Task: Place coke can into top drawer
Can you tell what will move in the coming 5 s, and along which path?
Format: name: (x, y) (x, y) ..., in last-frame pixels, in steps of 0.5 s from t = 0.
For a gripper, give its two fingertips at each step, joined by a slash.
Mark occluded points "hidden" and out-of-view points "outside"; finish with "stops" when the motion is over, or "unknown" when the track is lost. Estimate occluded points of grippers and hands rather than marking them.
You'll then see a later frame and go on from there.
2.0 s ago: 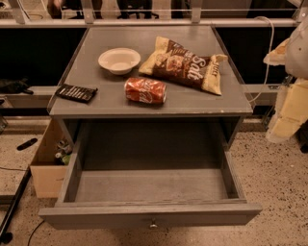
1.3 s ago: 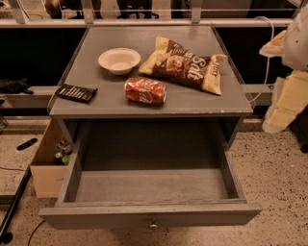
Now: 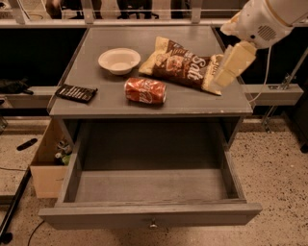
red coke can: (145, 91) (145, 91) (145, 91) (145, 91) (145, 91) (143, 91) (141, 91) (136, 94) (135, 94) (139, 92) (151, 86)
robot gripper: (214, 87)/(215, 78) (189, 79)/(191, 70) (164, 71)/(167, 62) (149, 83)/(154, 70) (134, 95)/(141, 78) (125, 104)/(133, 86) (125, 104)/(133, 86) (128, 100)/(136, 87) (128, 99)/(136, 87) (133, 97)/(141, 85) (145, 90)/(153, 78)

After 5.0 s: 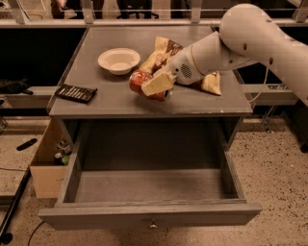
red coke can: (151, 86) (176, 77) (192, 92) (196, 112) (186, 138) (179, 158) (178, 161) (173, 159) (170, 159) (167, 163) (167, 168)
robot gripper: (145, 90)/(153, 78) (171, 83)/(180, 67) (187, 98)/(196, 80) (191, 119)/(200, 100) (183, 145)/(193, 125) (176, 165)/(187, 147) (175, 167)/(185, 149) (169, 164)/(179, 148) (166, 163)/(176, 148) (163, 168)/(172, 153) (162, 172)/(170, 158)

